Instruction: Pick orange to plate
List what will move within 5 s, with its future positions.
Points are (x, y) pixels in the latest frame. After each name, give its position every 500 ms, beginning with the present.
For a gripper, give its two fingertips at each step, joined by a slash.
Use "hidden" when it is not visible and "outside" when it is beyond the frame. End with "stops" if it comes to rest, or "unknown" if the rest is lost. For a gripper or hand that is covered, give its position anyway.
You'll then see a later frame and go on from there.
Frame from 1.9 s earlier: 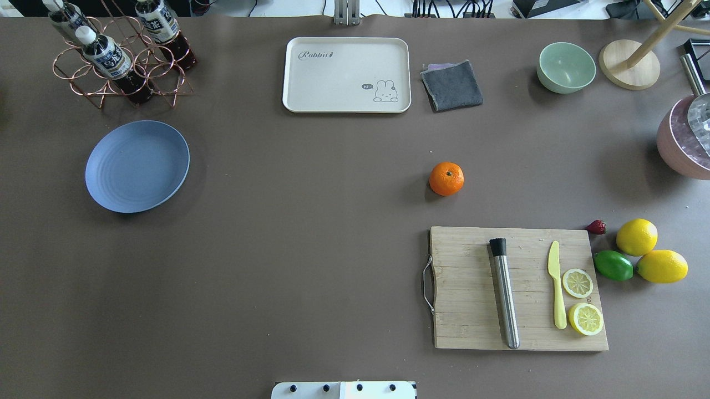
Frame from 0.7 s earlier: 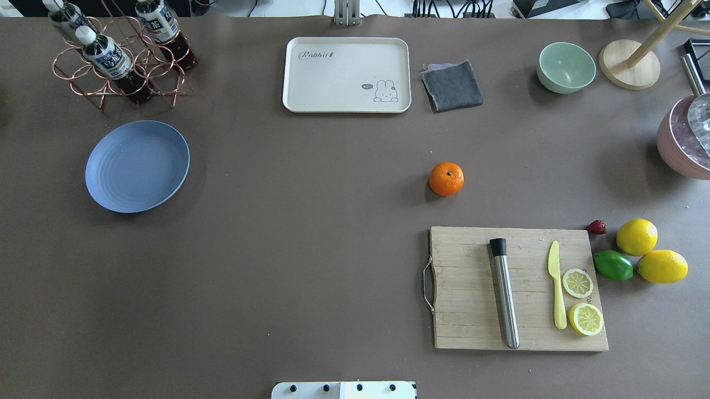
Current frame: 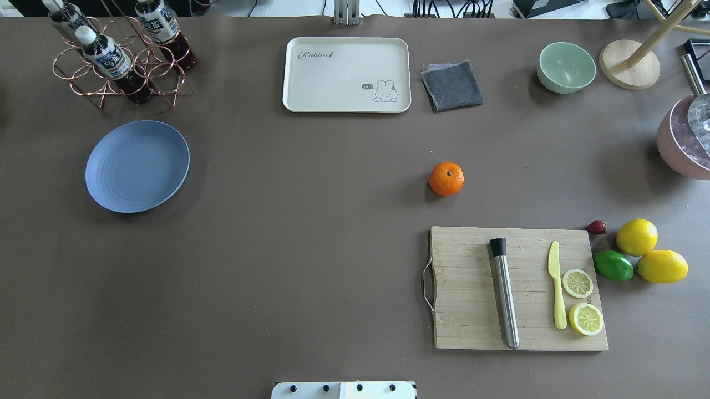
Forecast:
blue plate: (138, 166) (138, 166) (138, 166) (138, 166) (138, 166) (137, 166) (135, 167) (149, 161) (163, 155) (189, 152) (272, 180)
robot's left gripper: outside outside outside/(14, 157) (53, 161)/(88, 164) (88, 167)/(119, 171) (92, 171)/(117, 174) (98, 173)/(111, 175) (106, 173)/(112, 173) (111, 159)/(112, 159) (137, 151)/(138, 151) (221, 182)/(223, 181)
robot's right gripper: outside outside outside outside outside outside outside outside outside outside (658, 131)/(701, 130)

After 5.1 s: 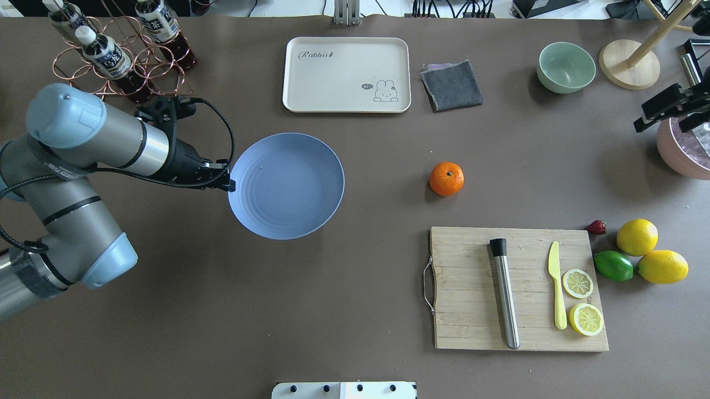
blue plate: (286, 185) (330, 232) (338, 241) stops
orange: (446, 178) (446, 178) (446, 178) (446, 178) (447, 177) (433, 186) (390, 213) (348, 241) (341, 248) stops
robot's left gripper: (233, 188)/(234, 188) (279, 231)/(280, 231) (286, 239)/(288, 239) (285, 239)/(287, 238) (284, 238)/(285, 238) (283, 239)/(285, 239) (275, 233)/(288, 232) (235, 201)/(272, 199) (224, 194)/(261, 191) stops
robot's right gripper: (633, 129)/(676, 129) (508, 147)/(552, 147) (450, 162)/(490, 163) (435, 177)/(473, 178) (432, 184)/(468, 184) (427, 176)/(458, 177) (391, 189)/(424, 193) (330, 242)/(364, 246) (324, 253)/(358, 257) stops

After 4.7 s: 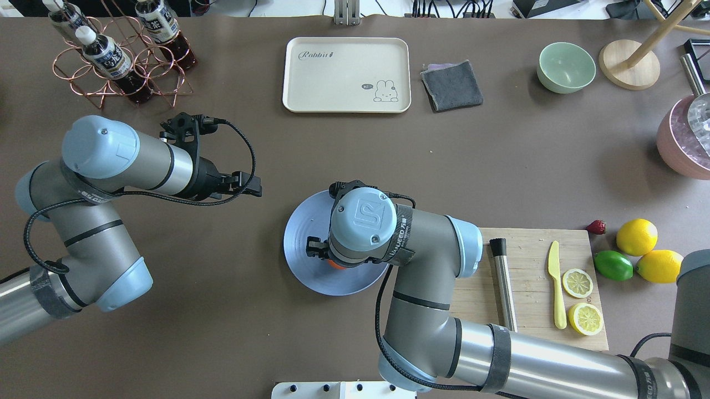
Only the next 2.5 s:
robot's left gripper: (224, 194)/(260, 192) (211, 184)/(248, 180) (134, 136)/(172, 137) outside/(25, 125) outside outside
robot's right gripper: (324, 255)/(358, 259) (328, 241)/(372, 246) (463, 165)/(508, 169) (671, 148)/outside outside outside

